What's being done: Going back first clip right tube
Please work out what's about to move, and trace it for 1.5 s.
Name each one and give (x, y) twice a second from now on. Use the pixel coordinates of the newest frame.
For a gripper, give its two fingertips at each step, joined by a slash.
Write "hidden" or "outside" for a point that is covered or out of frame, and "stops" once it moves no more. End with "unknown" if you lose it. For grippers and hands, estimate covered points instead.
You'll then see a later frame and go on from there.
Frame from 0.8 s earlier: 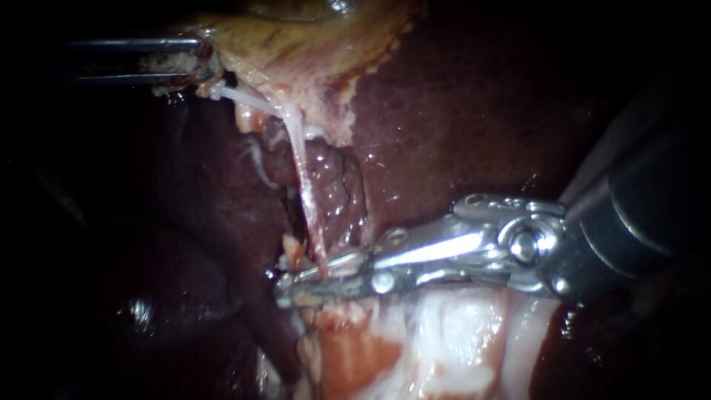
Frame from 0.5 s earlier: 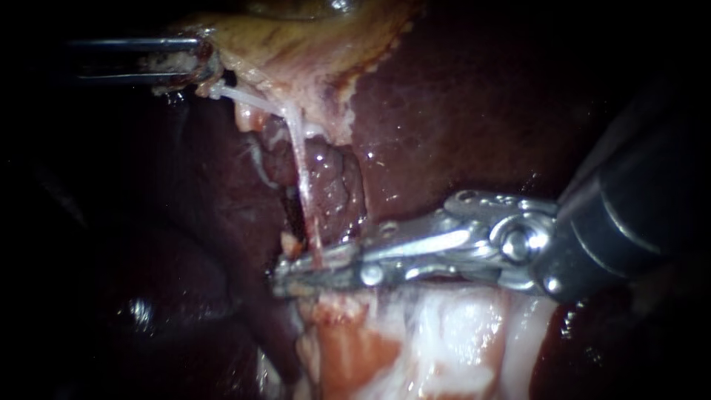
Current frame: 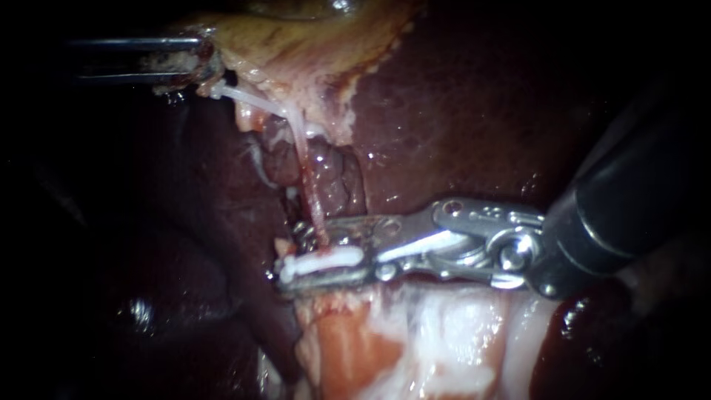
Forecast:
white surgical clip: (321, 262) (323, 262) (333, 273) (341, 281)
yellow-green gallbladder: (307, 53) (307, 53) (323, 61) (337, 67)
left gripper: (209, 46)/(209, 77) (208, 47)/(208, 78) (238, 62)/(236, 92) (262, 74)/(259, 103)
right gripper: (299, 231)/(281, 289) (367, 204)/(366, 274) (394, 199)/(395, 271) (417, 194)/(419, 268)

